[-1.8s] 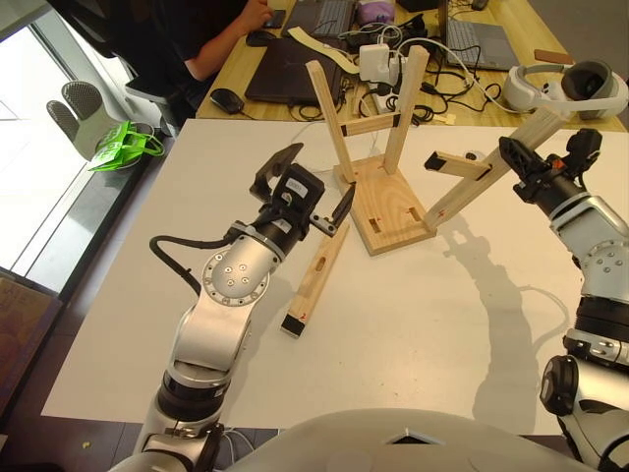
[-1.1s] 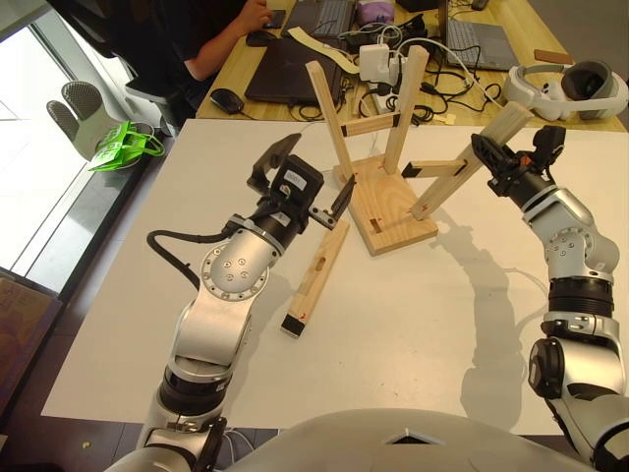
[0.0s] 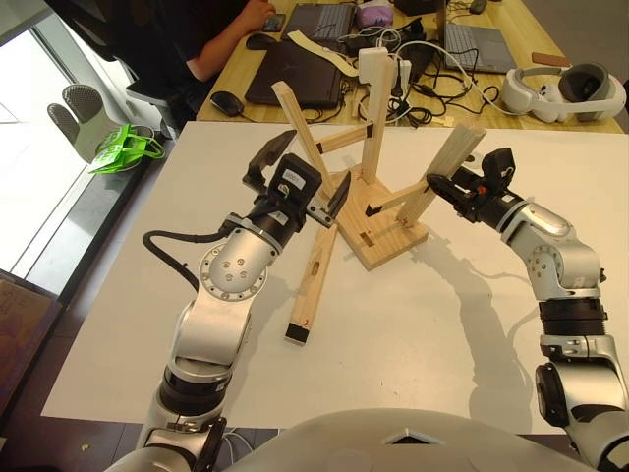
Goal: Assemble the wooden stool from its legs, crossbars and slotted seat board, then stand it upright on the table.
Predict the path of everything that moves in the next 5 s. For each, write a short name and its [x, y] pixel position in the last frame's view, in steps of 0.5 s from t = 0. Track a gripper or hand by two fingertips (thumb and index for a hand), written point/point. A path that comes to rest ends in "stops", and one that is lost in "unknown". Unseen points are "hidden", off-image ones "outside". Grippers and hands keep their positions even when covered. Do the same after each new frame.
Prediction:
wooden leg with attached crossbar: [433, 177] [438, 172] [442, 167] stops
slotted wooden leg with black tip: [313, 280] [313, 280] [314, 279] [314, 275] [311, 273] [275, 223] [230, 162] [249, 86] [317, 59] [359, 64] [371, 67]
left gripper: [296, 131]/[350, 171] [292, 211]/[337, 238] [288, 291]/[323, 305] [292, 293]/[324, 306] [288, 296]/[310, 304] [253, 253]/[275, 259] [211, 197]/[237, 202] [220, 112]/[253, 128] [274, 77]/[305, 106] [311, 83]/[333, 115] [321, 86]/[341, 119]
right gripper: [428, 177]/[451, 167] [428, 169]/[452, 168] [429, 162]/[452, 169] [385, 176]/[405, 175] [377, 175]/[395, 172] [375, 157]/[394, 157] [373, 136]/[391, 140] [344, 97]/[362, 101] [339, 50]/[347, 85] [344, 30]/[354, 79] [339, 32]/[358, 73]
human hand on the right: [271, 17]/[276, 12] [272, 17]/[278, 13] [273, 18]/[280, 14] [272, 21]/[279, 17] [257, 22]/[264, 17] [249, 17]/[255, 11] [244, 12]/[248, 4] [244, 10]/[248, 0] [254, 27]/[261, 18] [262, 41]/[270, 32] [264, 44]/[272, 36]

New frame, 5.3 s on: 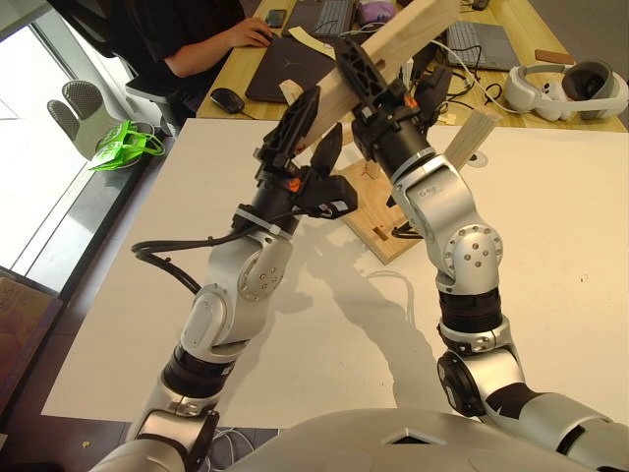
slotted wooden leg with black tip: [370, 71] [354, 18] [415, 39] [412, 93] [392, 118] [348, 137] [320, 147] [311, 144] [302, 136] [298, 119] [285, 106]
left gripper: [318, 87]/[340, 123] [274, 47]/[334, 119] [200, 9]/[299, 66] outside [299, 32]/[357, 51] [293, 54]/[363, 75] [309, 84]/[358, 102] [302, 89]/[345, 103] [290, 86]/[331, 99] [279, 74]/[322, 81] [255, 63]/[296, 66]
right gripper: [337, 39]/[356, 79] [342, 0]/[369, 18] [404, 23]/[427, 19] [366, 133]/[367, 111] [341, 202]/[340, 170] [316, 198]/[333, 169] [301, 198]/[332, 165] [297, 191]/[332, 158] [299, 183]/[334, 150] [301, 162]/[335, 122] [310, 177]/[328, 114]

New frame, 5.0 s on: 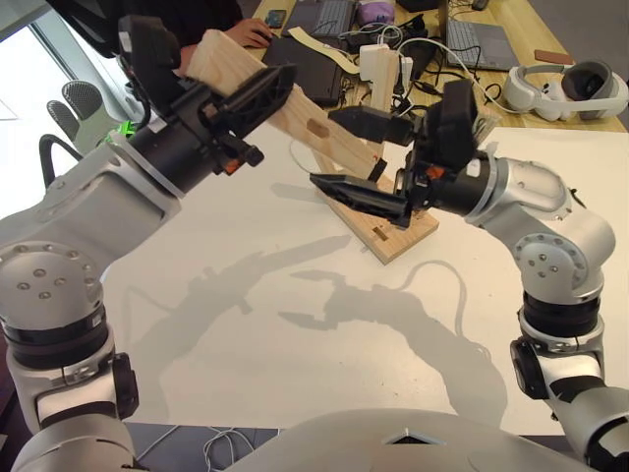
wooden stool seat with two legs and crossbar: [366, 175] [366, 175] [361, 175] [354, 174] [352, 174] [352, 174] [352, 176] [353, 179] [374, 187] [393, 190] [396, 188]
wooden leg with attached crossbar: [445, 165] [445, 165] [434, 174] [414, 185] [406, 188] [406, 188] [404, 190] [400, 198] [414, 210] [427, 216] [430, 216]
slotted wooden leg with black tip: [285, 106] [253, 127] [247, 147] [240, 172] [246, 191] [270, 205] [290, 205] [293, 203] [317, 199] [334, 198] [338, 198]
left gripper: [255, 63]/[296, 66] [223, 88]/[257, 93] [224, 114]/[256, 119] [214, 143]/[244, 146] [214, 165]/[243, 166] [237, 181]/[264, 180] [260, 180]/[287, 180] [265, 175]/[290, 177] [296, 170]/[320, 174] [316, 168]/[339, 172] [318, 173]/[343, 177]
right gripper: [310, 177]/[328, 114] [494, 147]/[539, 125] [485, 174]/[528, 167] [420, 201]/[447, 190] [416, 200]/[439, 187] [420, 195]/[446, 185] [421, 191]/[448, 181] [426, 191]/[450, 178] [424, 183]/[454, 178] [423, 179]/[457, 177] [420, 168]/[456, 163]

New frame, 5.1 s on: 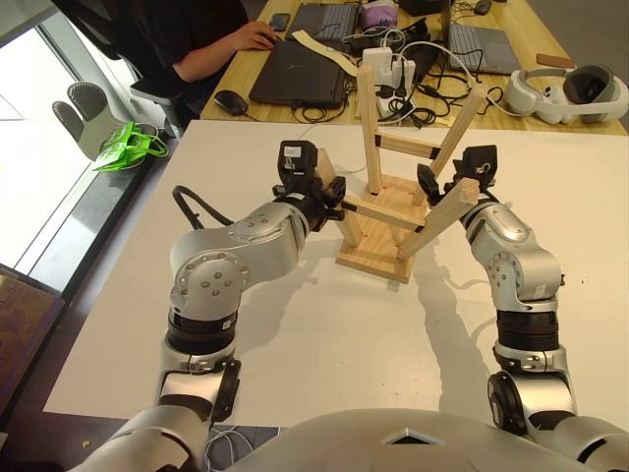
wooden stool seat with two legs and crossbar: [396, 188] [399, 184] [401, 181] [401, 179] [401, 177] [400, 176] [403, 177] [405, 178] [406, 178] [410, 178] [414, 180]
wooden leg with attached crossbar: [430, 216] [421, 218] [411, 220] [422, 214] [437, 206] [452, 199] [462, 194] [472, 190] [474, 192] [474, 200] [469, 207]
slotted wooden leg with black tip: [338, 198] [330, 193] [322, 188] [336, 192] [355, 199] [372, 205] [377, 205] [383, 205] [381, 205] [374, 203] [366, 198]
left gripper: [317, 174]/[343, 178] [274, 136]/[309, 134] [230, 98]/[274, 90] [223, 93]/[270, 87] [225, 97]/[274, 95] [237, 107]/[286, 110] [292, 145]/[333, 159] [347, 182]/[379, 208] [361, 168]/[394, 195] [359, 158]/[391, 187] [354, 137]/[388, 158]
right gripper: [420, 165]/[456, 160] [383, 201]/[416, 180] [346, 238]/[376, 200] [361, 211]/[390, 185] [387, 168]/[419, 160] [407, 137]/[440, 143] [400, 150]/[433, 153] [393, 164]/[426, 164] [388, 173]/[420, 171] [384, 187]/[415, 179] [378, 203]/[409, 186]

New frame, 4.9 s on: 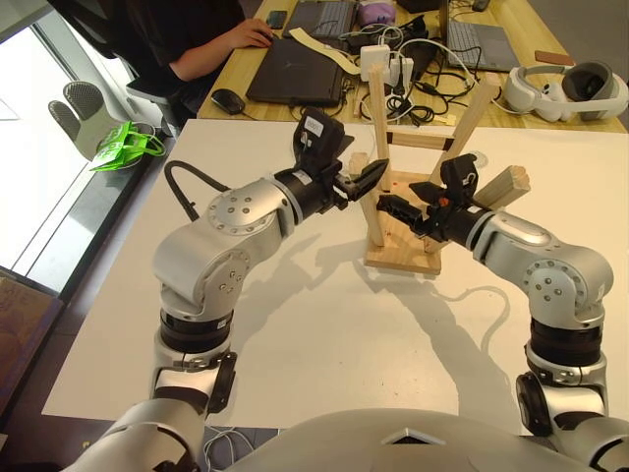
wooden stool seat with two legs and crossbar: [414, 180] [415, 182] [417, 183] [419, 182] [426, 178] [431, 178] [430, 179] [430, 175] [430, 178] [430, 177] [425, 178]
wooden leg with attached crossbar: [470, 206] [468, 209] [466, 209] [470, 206] [498, 191] [521, 183] [528, 187] [522, 186] [520, 191] [513, 192] [498, 198]
slotted wooden leg with black tip: [367, 198] [366, 197] [365, 195] [373, 195] [413, 200] [447, 206] [452, 215] [446, 209] [440, 212] [427, 206] [406, 203]
left gripper: [354, 138]/[388, 159] [353, 132]/[389, 153] [334, 133]/[372, 149] [304, 127]/[343, 135] [300, 122]/[340, 127] [300, 122]/[340, 126] [292, 123]/[330, 125] [289, 121]/[328, 122] [291, 121]/[329, 123] [294, 122]/[333, 125] [296, 124]/[335, 127]
right gripper: [378, 200]/[410, 185] [378, 215]/[406, 190] [394, 187]/[411, 174] [457, 191]/[467, 186] [490, 165]/[511, 167] [469, 128]/[490, 131] [470, 203]/[478, 189] [477, 99]/[495, 100] [462, 204]/[470, 187] outside [534, 188]/[546, 177]

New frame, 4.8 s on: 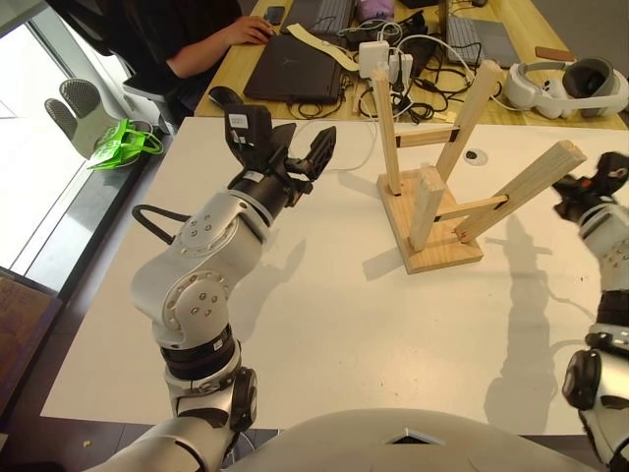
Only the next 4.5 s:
wooden stool seat with two legs and crossbar: [429, 176] [418, 182] [407, 179] [396, 171] [384, 167] [364, 169] [364, 169] [375, 161] [379, 158] [379, 158]
wooden leg with attached crossbar: [513, 192] [474, 208] [460, 204] [461, 187] [439, 182] [391, 198] [391, 198] [442, 166] [462, 153] [462, 153]
slotted wooden leg with black tip: [427, 206] [375, 197] [360, 193] [368, 192] [344, 189] [297, 176] [297, 176] [368, 180] [397, 182] [397, 182]
left gripper: [296, 124]/[335, 127] outside outside [321, 100]/[360, 104] [272, 98]/[316, 99] [218, 89]/[259, 80] [215, 98]/[255, 88] [212, 107]/[252, 95] [213, 111]/[253, 99] [218, 114]/[259, 100]
right gripper: [550, 183]/[568, 176] [510, 196]/[514, 179] [492, 196]/[489, 174] [488, 187]/[482, 164] [466, 167]/[455, 147] [411, 95]/[432, 47] [369, 234]/[375, 208] [413, 214]/[418, 187] [406, 223]/[411, 194] [456, 148]/[477, 124]

